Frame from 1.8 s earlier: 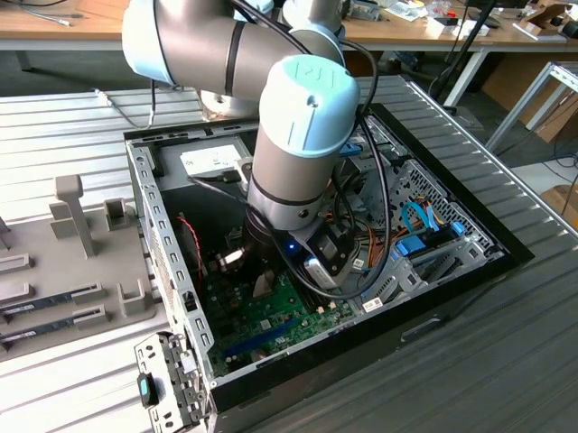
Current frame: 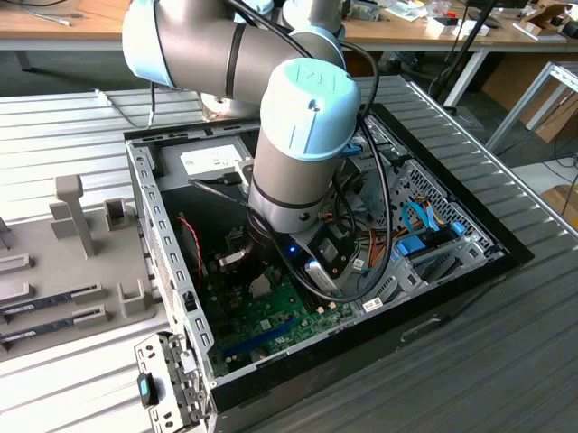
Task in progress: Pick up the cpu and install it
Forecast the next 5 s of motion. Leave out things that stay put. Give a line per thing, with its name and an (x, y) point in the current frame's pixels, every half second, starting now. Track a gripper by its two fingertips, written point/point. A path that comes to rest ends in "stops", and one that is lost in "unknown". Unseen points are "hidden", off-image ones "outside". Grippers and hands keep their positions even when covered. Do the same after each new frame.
gripper: (274, 283)/(248, 292) (277, 282)/(246, 293) (278, 277)/(247, 287) (280, 277)/(261, 283) (284, 276)/(282, 276) (287, 270)/(287, 270) (287, 269)/(287, 269) (288, 269)/(287, 269) (288, 269)/(287, 269) (283, 259)/(282, 259) (281, 252)/(280, 252)

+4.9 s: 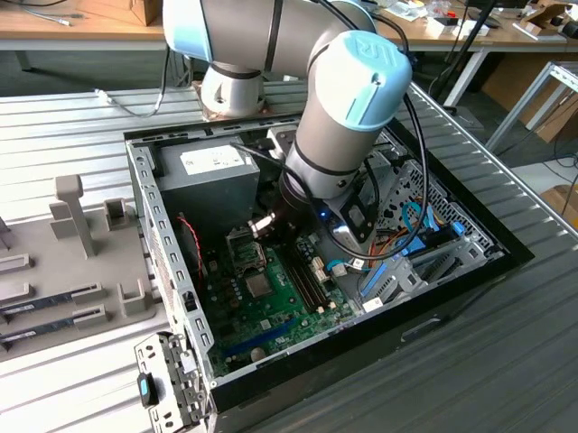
gripper: (281, 254)/(281, 254) (279, 244)/(279, 244) (284, 239)/(284, 239) (282, 237)/(282, 238) (279, 239)/(278, 239) (277, 239)/(276, 239) (275, 240)/(274, 240) (275, 239)/(275, 239) (275, 234)/(275, 234) (272, 226)/(271, 226) (269, 226)/(269, 226)

